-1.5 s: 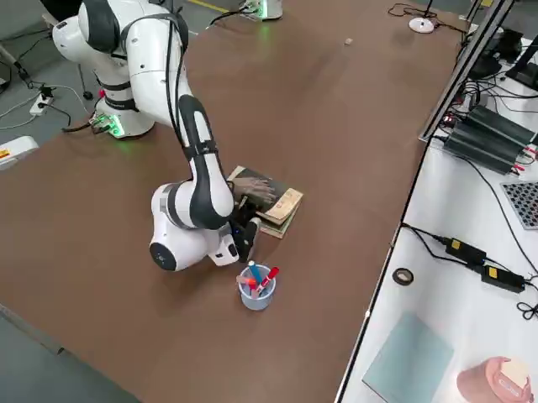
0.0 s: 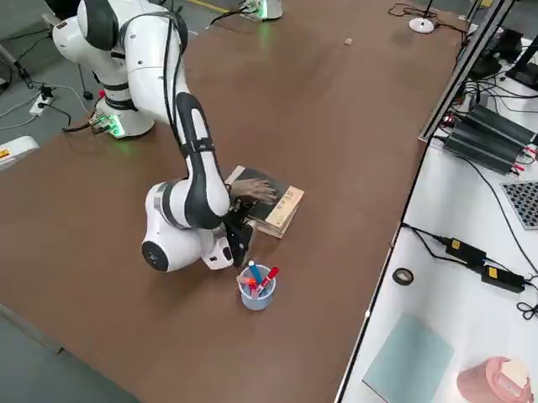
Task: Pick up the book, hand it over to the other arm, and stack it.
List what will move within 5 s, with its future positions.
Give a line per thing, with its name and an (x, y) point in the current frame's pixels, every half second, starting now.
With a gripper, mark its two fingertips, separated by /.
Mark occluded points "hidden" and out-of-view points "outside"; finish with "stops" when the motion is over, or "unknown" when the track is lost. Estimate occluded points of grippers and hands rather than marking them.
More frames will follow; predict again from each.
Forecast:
robot's right gripper: (252, 222)/(258, 203) (247, 227)/(254, 205) (248, 218)/(258, 194) (255, 197)/(269, 170) (269, 188)/(285, 160) (284, 182)/(302, 156) (293, 164)/(310, 140) (296, 143)/(312, 123) (295, 116)/(311, 97) (286, 92)/(304, 73) (293, 69)/(312, 51)

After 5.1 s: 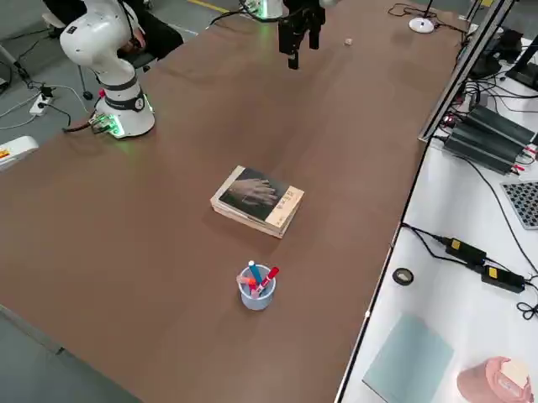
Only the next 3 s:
robot's right gripper: (294, 66)/(313, 48) (286, 58)/(306, 41) stops

